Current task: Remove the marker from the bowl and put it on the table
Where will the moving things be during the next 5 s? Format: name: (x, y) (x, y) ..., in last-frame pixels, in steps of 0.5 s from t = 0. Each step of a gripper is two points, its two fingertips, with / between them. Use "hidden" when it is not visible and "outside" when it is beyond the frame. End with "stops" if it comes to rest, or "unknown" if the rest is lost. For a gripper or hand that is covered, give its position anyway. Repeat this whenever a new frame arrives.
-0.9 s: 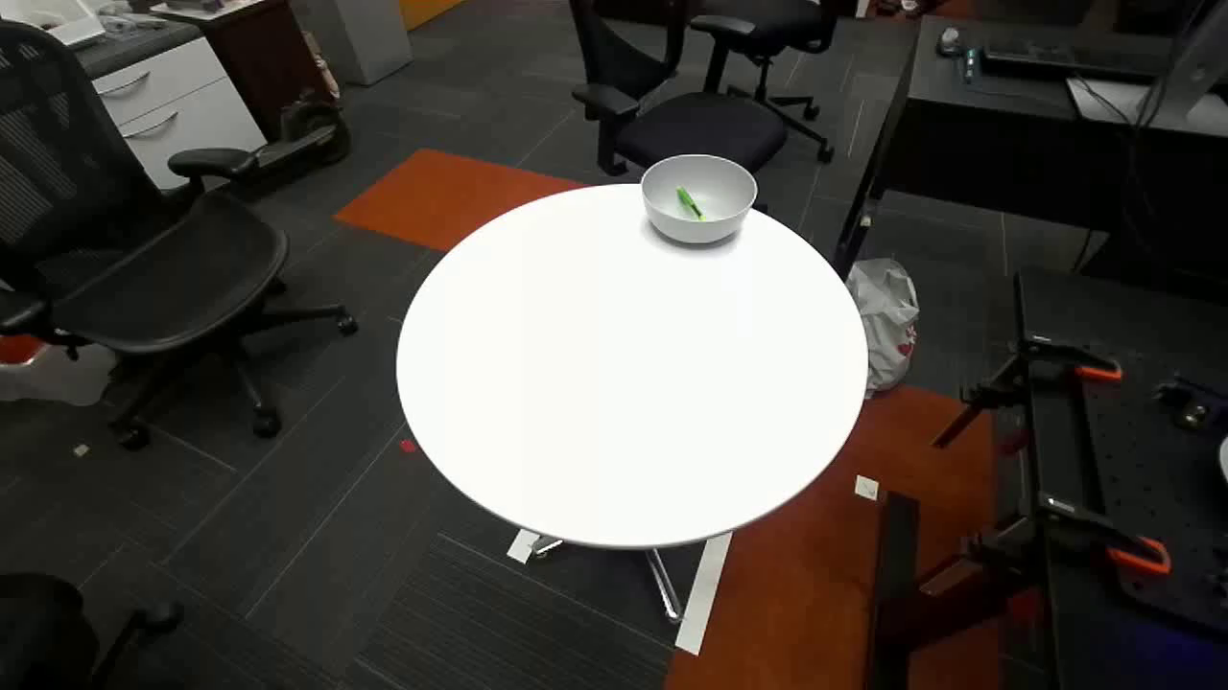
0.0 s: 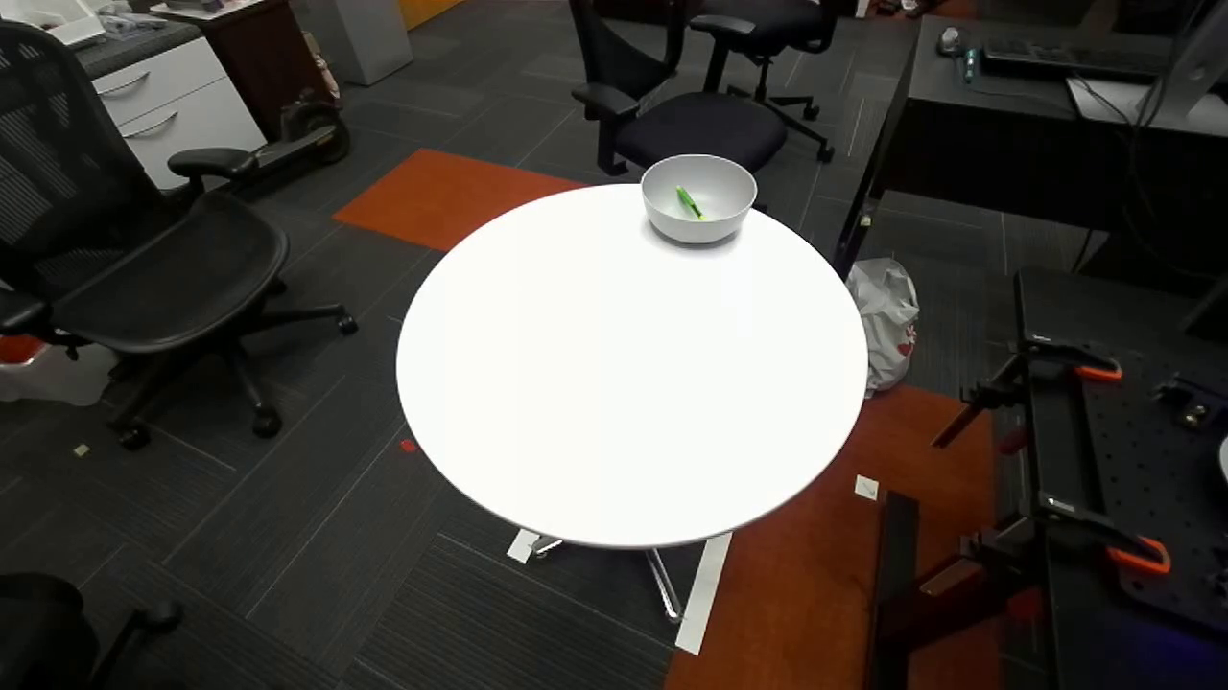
gripper: outside/(1219, 333) (1010, 92)/(946, 160) (888, 80)/(814, 126) (821, 62)/(747, 92) (805, 59)/(731, 86) (796, 82)/(724, 108) (751, 143)/(688, 159) (734, 156)/(675, 170) (729, 177)/(673, 191) (728, 187)/(674, 201) (712, 207)/(686, 213)

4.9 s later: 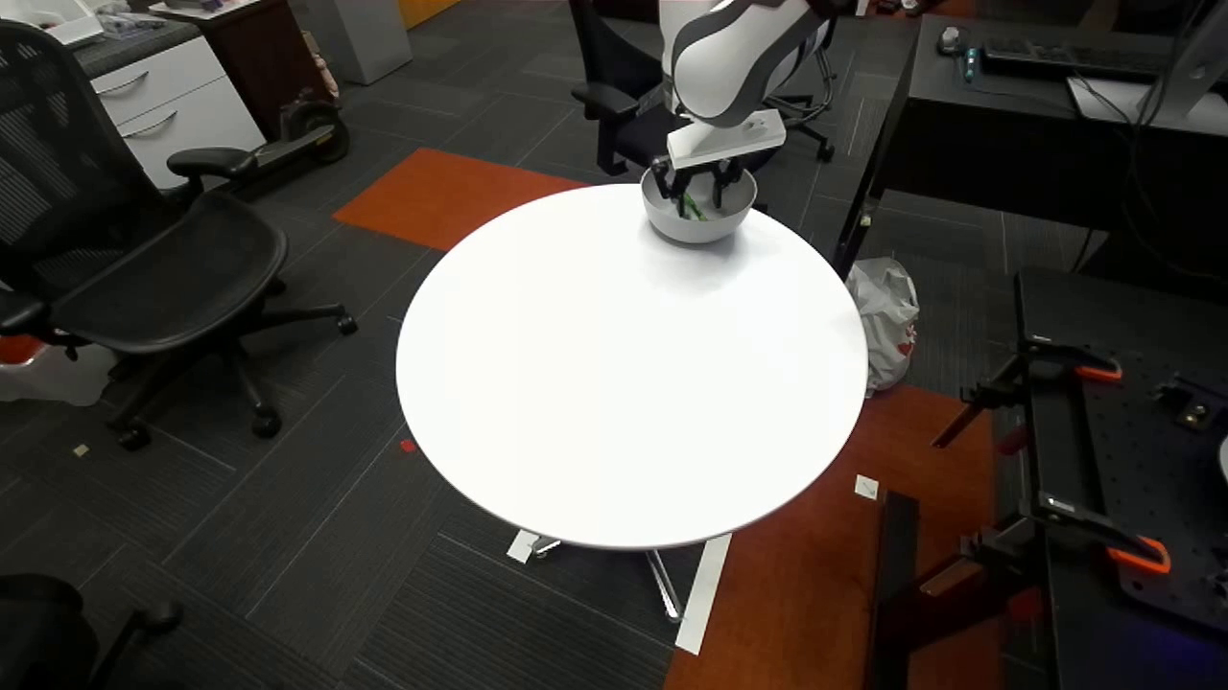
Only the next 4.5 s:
green marker: (693, 207) (696, 211) (685, 160) (677, 122) (685, 150) (727, 230) (779, 289) (776, 310) (750, 330) (741, 335)
gripper: (717, 203)/(682, 211) (701, 210)/(695, 212) (683, 168)/(677, 169) (670, 108)/(663, 109) (678, 144)/(670, 146) (715, 223)/(707, 226) (772, 281)/(764, 285) (767, 302)/(760, 305) (780, 295)/(749, 308) (783, 234)/(717, 258)

